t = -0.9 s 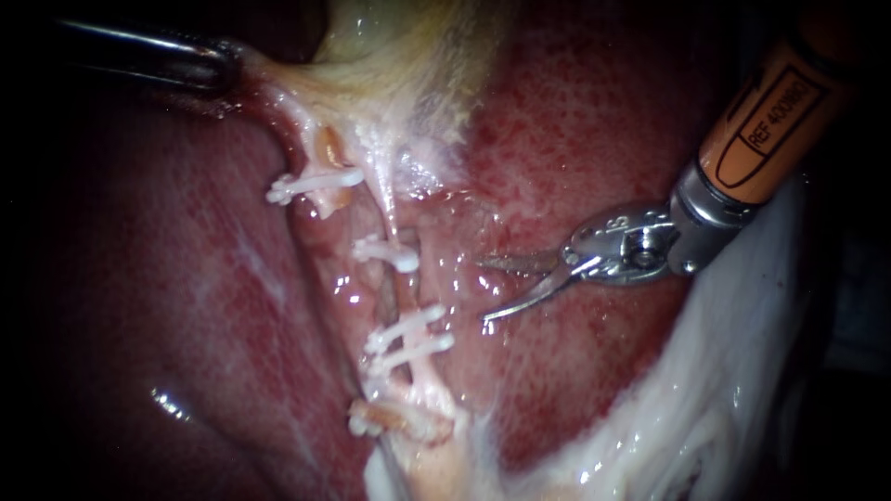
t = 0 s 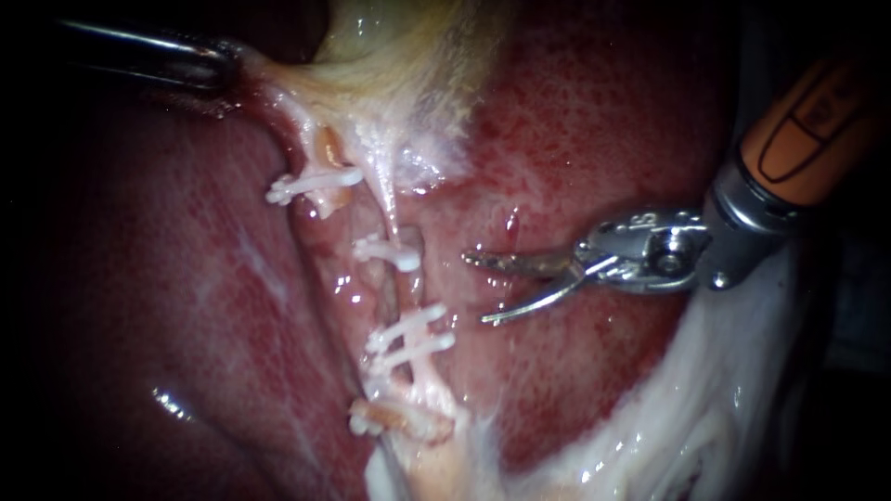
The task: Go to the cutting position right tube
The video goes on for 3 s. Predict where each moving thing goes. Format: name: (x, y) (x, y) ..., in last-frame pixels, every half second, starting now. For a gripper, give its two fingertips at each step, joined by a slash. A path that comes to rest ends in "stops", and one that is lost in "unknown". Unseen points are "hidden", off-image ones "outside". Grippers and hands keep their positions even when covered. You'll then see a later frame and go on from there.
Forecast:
right gripper: (464, 257)/(483, 320) (432, 267)/(447, 319) (406, 274)/(416, 320) (386, 282)/(396, 327) (359, 294)/(376, 338) (324, 301)/(350, 344) (302, 301)/(331, 347)

